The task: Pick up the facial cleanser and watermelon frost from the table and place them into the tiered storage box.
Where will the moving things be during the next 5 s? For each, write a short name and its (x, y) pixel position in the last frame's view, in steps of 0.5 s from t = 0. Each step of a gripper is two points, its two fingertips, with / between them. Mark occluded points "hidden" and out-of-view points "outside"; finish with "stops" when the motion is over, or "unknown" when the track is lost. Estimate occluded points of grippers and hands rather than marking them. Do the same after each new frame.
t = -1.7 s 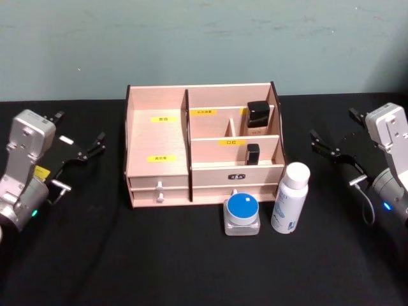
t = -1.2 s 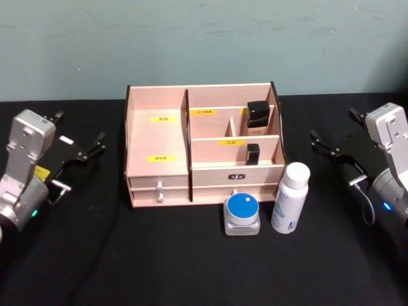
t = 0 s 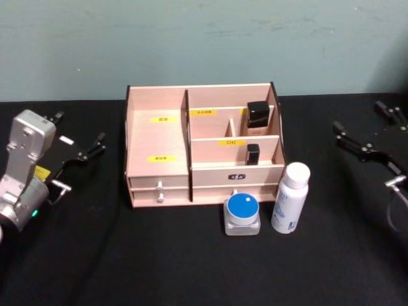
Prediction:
white bottle: (291, 198) (291, 198) (291, 198) (291, 198) (291, 198) (291, 198) (291, 198) (290, 198) (289, 199) (287, 200) (285, 192)
robot's right gripper: (338, 126)/(378, 106) (346, 153)/(387, 128) (322, 200)/(358, 173) (311, 215)/(344, 191) (296, 216)/(328, 191) (281, 212)/(312, 187) (273, 206)/(303, 181) (270, 203)/(301, 178) (274, 199)/(296, 181) (276, 197)/(294, 182) (274, 192)/(292, 177)

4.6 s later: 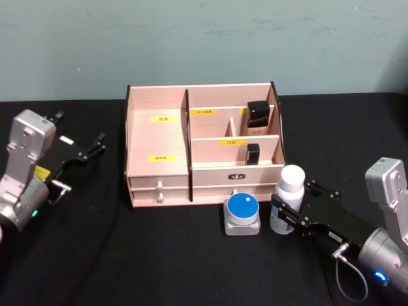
white bottle: (287, 200) (284, 189) (258, 146) (225, 107) (220, 99) (221, 98) (217, 96) (215, 102) (214, 110) (213, 117) (207, 117)
robot's right gripper: (276, 197)/(294, 183) (273, 186)/(291, 171) (241, 143)/(260, 123) (207, 100)/(226, 80) (209, 97)/(227, 81) (209, 94)/(227, 80) (205, 92)/(223, 78) (203, 99)/(221, 85) (202, 109)/(219, 95) (203, 118)/(220, 105) (200, 121)/(223, 103)

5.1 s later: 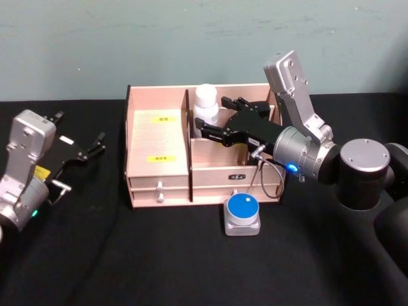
robot's right gripper: (199, 122)/(224, 102) (203, 107)/(233, 81) (227, 117)/(259, 87) (250, 200)/(281, 166) (259, 239)/(290, 208) (248, 236)/(278, 208) (238, 228)/(268, 200) (233, 224)/(262, 197) (229, 222)/(258, 196) stops

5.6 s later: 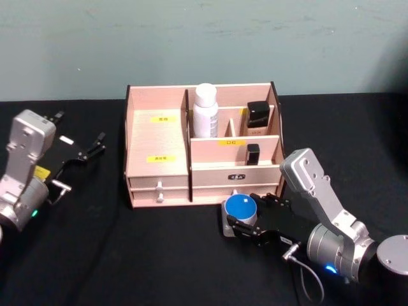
clear jar with blue lid: (240, 216) (229, 209) (219, 201) (197, 177) (171, 148) (163, 139) stops
robot's right gripper: (233, 218)/(253, 199) (233, 218)/(253, 199) (218, 205)/(238, 184) (176, 177)/(198, 154) (160, 147)/(181, 126) (155, 140)/(177, 121) (154, 139)/(175, 120) (154, 139)/(175, 121) (148, 140)/(178, 114) (144, 131)/(176, 102) (198, 95)/(237, 67)

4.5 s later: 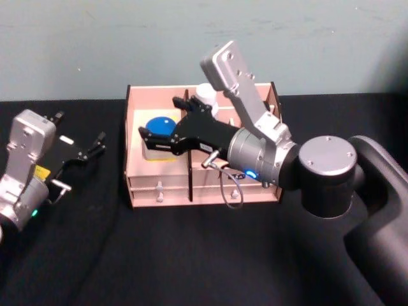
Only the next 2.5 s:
robot's right gripper: (144, 131)/(176, 102) (198, 95)/(237, 67) (293, 86)/(340, 72) (297, 115)/(340, 102) stops

